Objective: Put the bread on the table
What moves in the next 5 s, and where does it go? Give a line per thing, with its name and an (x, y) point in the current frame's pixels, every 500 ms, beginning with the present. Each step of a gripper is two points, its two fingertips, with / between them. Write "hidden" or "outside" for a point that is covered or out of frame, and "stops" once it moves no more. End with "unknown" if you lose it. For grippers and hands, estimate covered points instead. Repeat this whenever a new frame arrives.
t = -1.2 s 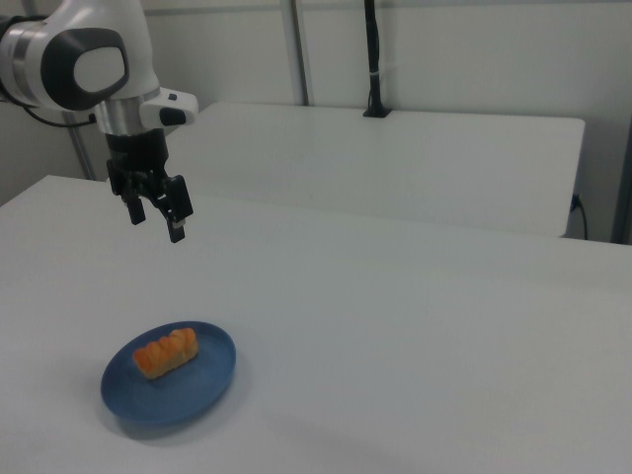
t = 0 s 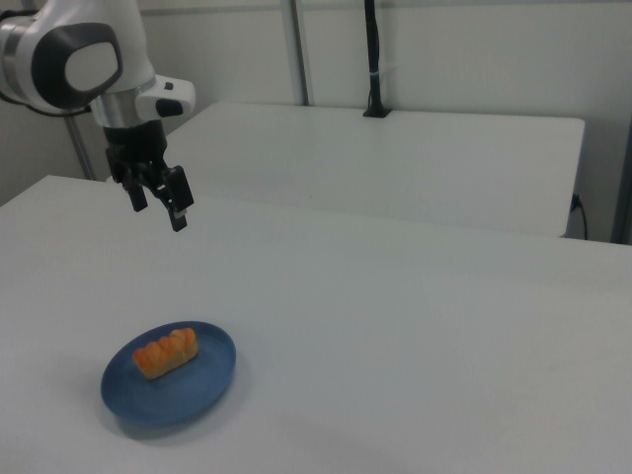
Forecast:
golden bread roll: (166, 353) (166, 353) (166, 353) (166, 353) (166, 353) (165, 353) (165, 353) (165, 352) (165, 351) (168, 319) (171, 284)
gripper: (182, 229)/(146, 211) (155, 265)/(119, 245) (152, 304)/(122, 282) (169, 330)/(140, 308) (178, 349)/(150, 326) (181, 364)/(157, 342) (178, 365)/(159, 347) (173, 360)/(166, 354) (172, 358)/(168, 354) (168, 349)/(164, 346) (177, 298)/(173, 295)

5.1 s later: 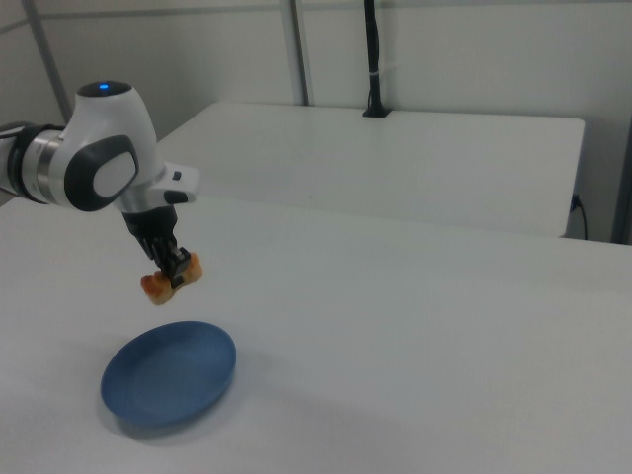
golden bread roll: (172, 278) (160, 240) (139, 234) (115, 236) (92, 237) (85, 248) (81, 255) stops
gripper: (178, 286)/(175, 283) (168, 242)/(164, 240) (140, 231)/(136, 229) (104, 226)/(100, 224) (94, 239)/(90, 238) (94, 247)/(90, 245) (86, 258)/(82, 257) (96, 261)/(78, 256) (104, 259)/(73, 249) (105, 241)/(73, 230) (104, 222)/(72, 209)

